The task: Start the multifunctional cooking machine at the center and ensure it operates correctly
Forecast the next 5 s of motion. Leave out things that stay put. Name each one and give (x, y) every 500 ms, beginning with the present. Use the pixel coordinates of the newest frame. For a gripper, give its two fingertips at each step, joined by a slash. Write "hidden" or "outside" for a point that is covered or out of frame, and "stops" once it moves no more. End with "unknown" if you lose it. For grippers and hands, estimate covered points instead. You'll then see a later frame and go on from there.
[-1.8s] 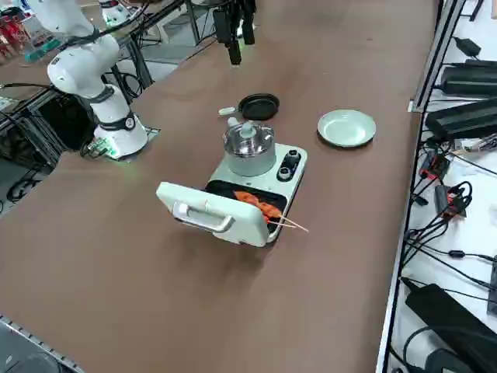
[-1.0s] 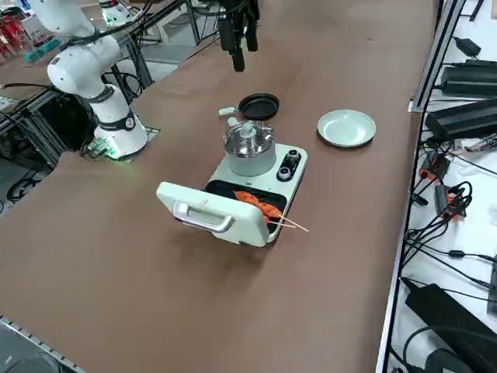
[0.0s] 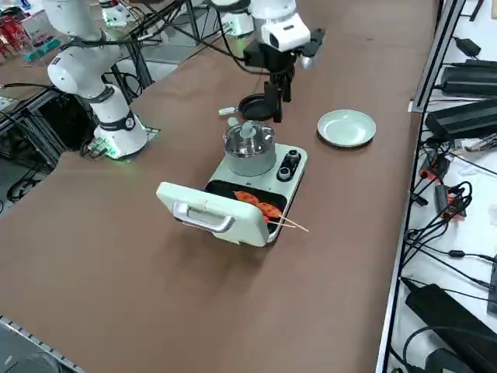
gripper: (277, 121)/(287, 101) (294, 143)/(306, 124) (294, 159)/(311, 143) (297, 158)/(314, 144) (292, 159)/(311, 147) (288, 158)/(307, 147) (287, 158)/(305, 148) (285, 159)/(303, 150) (286, 159)/(302, 151) (286, 159)/(301, 152) (287, 160)/(299, 154)

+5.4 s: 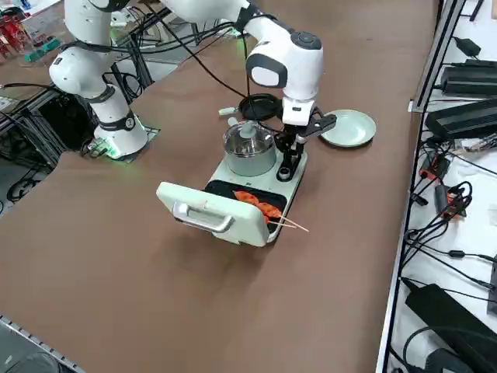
gripper: (288, 159)/(298, 154) (288, 159)/(298, 154) (289, 160)/(297, 153) (289, 160)/(297, 153) (290, 161)/(296, 153) (291, 161)/(294, 152) (292, 161)/(293, 152) (293, 161)/(291, 151) (294, 160)/(290, 151) (294, 160)/(289, 152) (290, 164)/(283, 152)

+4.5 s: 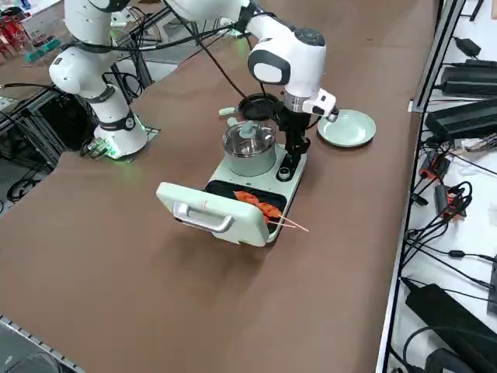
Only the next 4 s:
gripper: (294, 160)/(289, 152) (290, 164)/(283, 152) (297, 162)/(286, 141) (301, 142)/(296, 121) (293, 107)/(300, 88) (285, 71)/(298, 54) (273, 63)/(287, 46) (254, 51)/(268, 33) (248, 49)/(260, 32)

